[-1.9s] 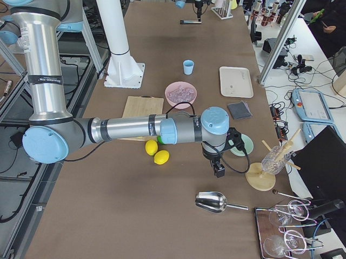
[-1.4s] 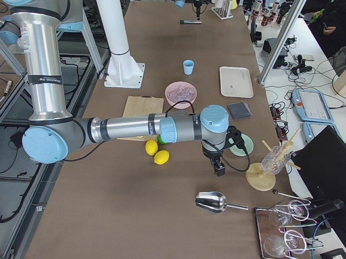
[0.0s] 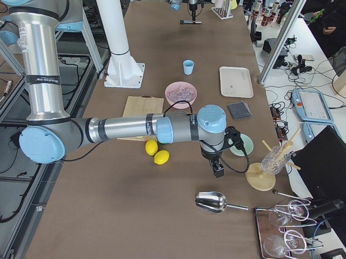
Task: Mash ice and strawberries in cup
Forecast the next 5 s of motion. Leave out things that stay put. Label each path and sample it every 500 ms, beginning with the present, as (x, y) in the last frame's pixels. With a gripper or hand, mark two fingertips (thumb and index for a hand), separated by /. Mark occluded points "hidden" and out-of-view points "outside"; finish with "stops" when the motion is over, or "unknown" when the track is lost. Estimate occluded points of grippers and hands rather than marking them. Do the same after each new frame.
metal muddler with black tip: (191, 22) (191, 22) (197, 22) (203, 25) (209, 29) (206, 34) (199, 40) (198, 44) (196, 48) (194, 51) (194, 52)
robot's left gripper: (193, 22)/(192, 25) (192, 23)/(192, 25) (197, 23)/(196, 25) (209, 27)/(208, 28) (216, 32)/(214, 33) (212, 32)/(209, 33) (204, 37)/(201, 37) (206, 39)/(204, 40) (203, 45)/(200, 45) (197, 51)/(194, 51) (198, 47)/(195, 48)

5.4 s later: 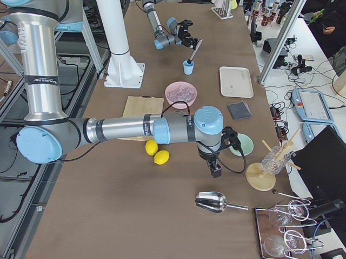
metal muddler with black tip: (195, 51) (199, 41) (202, 32) (201, 24) (196, 20) (194, 21) (194, 23) stops
hand on the right: (327, 29)/(323, 30) (327, 29)/(323, 30) (327, 29)/(323, 30) (327, 29)/(323, 30) (327, 29)/(323, 30) (326, 28)/(322, 31) (320, 24)/(317, 27) (313, 20)/(311, 24) (306, 21)/(304, 25) (301, 24)/(298, 29) (299, 26)/(295, 31)
robot's left gripper: (198, 50)/(195, 50) (198, 48)/(195, 49) (206, 35)/(204, 35) (204, 21)/(203, 21) (196, 24)/(196, 25) (195, 23)/(195, 24) (198, 16)/(197, 19) (202, 3)/(199, 6) outside outside outside

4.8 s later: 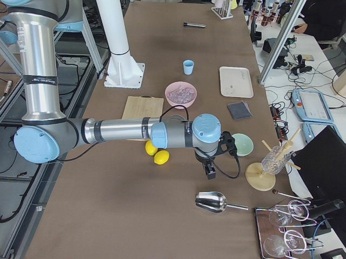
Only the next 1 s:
hand on the right: (297, 26)/(294, 31) (301, 26)/(297, 31) (304, 25)/(300, 30)

